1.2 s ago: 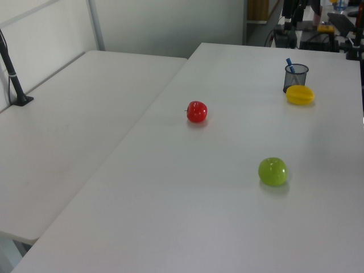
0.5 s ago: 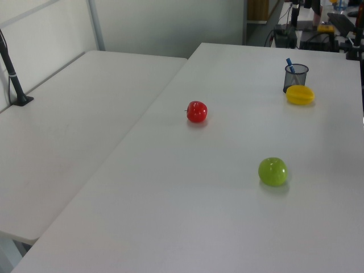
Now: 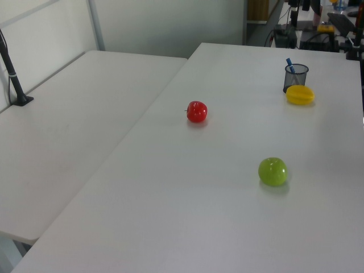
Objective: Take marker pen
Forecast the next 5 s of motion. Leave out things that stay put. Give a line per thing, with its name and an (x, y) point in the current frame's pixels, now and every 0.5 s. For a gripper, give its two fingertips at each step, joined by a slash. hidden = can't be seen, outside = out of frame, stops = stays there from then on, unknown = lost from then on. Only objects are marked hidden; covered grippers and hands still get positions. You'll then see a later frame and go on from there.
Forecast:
blue and white marker pen: (294, 74) (294, 74) (294, 74) (294, 74) (294, 74) (294, 74) (294, 74) (292, 74) (286, 63) (283, 49) (287, 51)
gripper: (305, 10)/(294, 18) (297, 20)/(287, 26) (293, 24)/(283, 30) (302, 17)/(290, 23) (306, 32)/(293, 37) (292, 52)/(281, 57) (290, 60)/(282, 63) (287, 62)/(284, 63) (283, 46)/(280, 47) (276, 33)/(273, 34) (278, 32)/(275, 33)

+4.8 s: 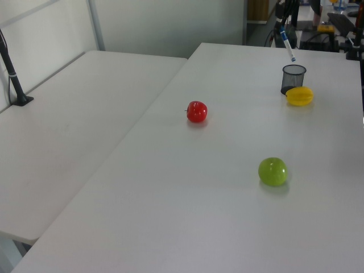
blue and white marker pen: (288, 44) (286, 63) (292, 87) (293, 110) (296, 121) (289, 130) (287, 135) stops
gripper: (280, 27)/(277, 28) (273, 47)/(271, 48) (275, 75)/(274, 77) (274, 100)/(274, 103) (276, 113)/(276, 116) (272, 123)/(271, 127) (268, 112)/(266, 122) (272, 66)/(266, 79) (290, 41)/(281, 51) (297, 37)/(288, 45) (298, 37)/(289, 45)

